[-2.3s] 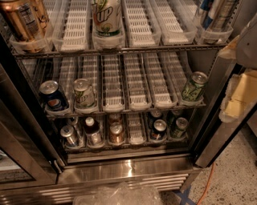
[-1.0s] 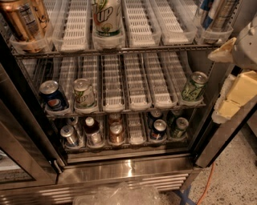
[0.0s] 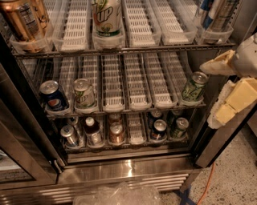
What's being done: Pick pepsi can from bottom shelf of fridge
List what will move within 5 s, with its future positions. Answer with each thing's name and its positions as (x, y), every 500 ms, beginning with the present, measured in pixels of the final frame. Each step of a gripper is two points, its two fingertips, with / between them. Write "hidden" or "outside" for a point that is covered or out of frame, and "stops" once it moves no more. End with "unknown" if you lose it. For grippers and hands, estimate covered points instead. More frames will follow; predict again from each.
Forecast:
robot gripper: (200, 67)/(210, 126) (194, 87)/(209, 145) (194, 96)/(212, 153) (196, 98)/(213, 158) (184, 105)/(196, 172) (181, 102)/(194, 174) (179, 102)/(189, 174) (162, 105)/(162, 169) (151, 105)/(142, 166) (150, 103)/(138, 166) (149, 102)/(133, 166)

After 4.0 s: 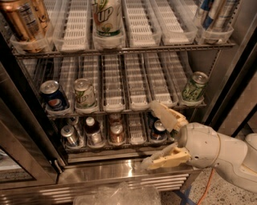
robot gripper: (151, 105)/(142, 166) (150, 103)/(138, 166) (149, 102)/(133, 166) (149, 102)/(130, 167) (151, 106)/(128, 168) (150, 115)/(129, 171) (147, 119)/(125, 171) (140, 124)/(118, 172) (139, 125)/(115, 173) (136, 141)/(112, 181) (136, 146)/(110, 183)

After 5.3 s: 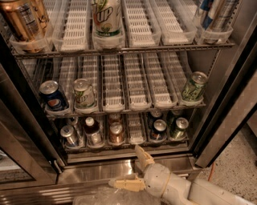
robot gripper: (137, 147)/(110, 183) (142, 150)/(111, 178) (145, 153)/(112, 178) (152, 154)/(117, 177) (170, 150)/(132, 170) (182, 148)/(142, 166) (182, 147)/(142, 164) (183, 146)/(142, 162) (181, 146)/(140, 159) (177, 146)/(137, 156) (173, 146)/(133, 153)

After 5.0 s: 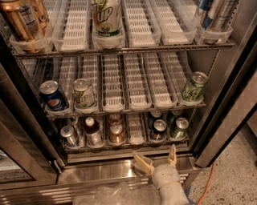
robot gripper: (173, 146)/(133, 153) (171, 143)/(133, 149) (168, 140)/(133, 145) (166, 138)/(134, 141) (165, 137)/(136, 140) (165, 137)/(138, 139) (167, 136)/(139, 138) (169, 135)/(141, 136) (171, 133)/(141, 132) (171, 131)/(141, 129) (171, 129)/(141, 128)

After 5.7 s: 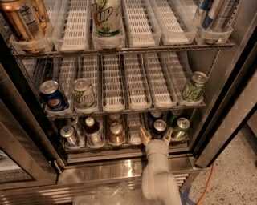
blue pepsi can: (158, 130) (159, 130) (159, 130) (160, 129) (159, 129) (161, 130) (162, 131) (165, 133) (164, 135) (166, 138) (167, 142)
blue pepsi can: (155, 119) (155, 119) (155, 119) (155, 119) (156, 119) (156, 119) (156, 119) (157, 122) (157, 123) (158, 128) (158, 130)
robot gripper: (171, 128)/(141, 127) (170, 127)/(146, 126) (169, 127)/(149, 126) (169, 126)/(149, 125) (169, 126)/(149, 125) (170, 127)/(150, 126) (171, 129)/(151, 127) (174, 131)/(154, 129) (174, 133)/(153, 131) (176, 138)/(155, 136) (177, 141)/(155, 140)

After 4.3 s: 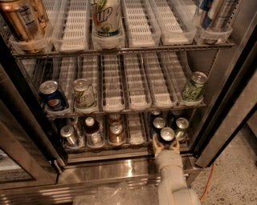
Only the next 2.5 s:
blue pepsi can: (166, 137) (167, 141) (167, 146) (168, 151) (169, 154) (167, 154)
robot gripper: (176, 137)/(155, 135) (177, 140)/(155, 139) (177, 145)/(156, 145) (178, 151)/(156, 151) (180, 153)/(157, 154) (178, 153)/(155, 155)

